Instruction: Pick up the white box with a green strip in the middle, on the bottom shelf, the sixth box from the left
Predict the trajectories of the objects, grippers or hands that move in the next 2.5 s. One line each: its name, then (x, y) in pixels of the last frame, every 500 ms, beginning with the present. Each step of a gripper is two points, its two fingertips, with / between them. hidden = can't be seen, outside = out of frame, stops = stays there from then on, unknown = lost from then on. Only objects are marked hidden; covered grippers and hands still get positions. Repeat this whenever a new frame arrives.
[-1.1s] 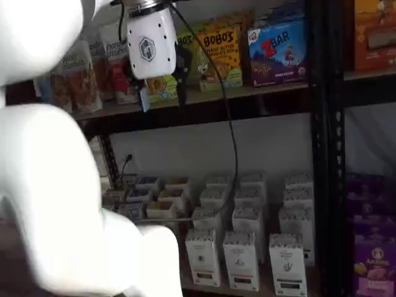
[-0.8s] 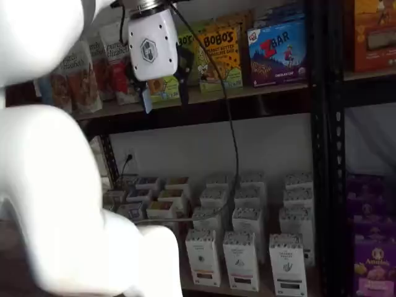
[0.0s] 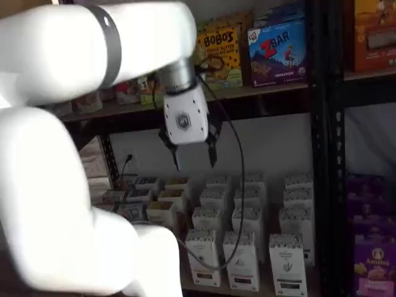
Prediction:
gripper: (182, 165)/(213, 162) (202, 196)/(231, 192) (211, 219)/(239, 215) (219, 232)/(245, 228) (225, 243)/(251, 240) (228, 248)/(253, 248)

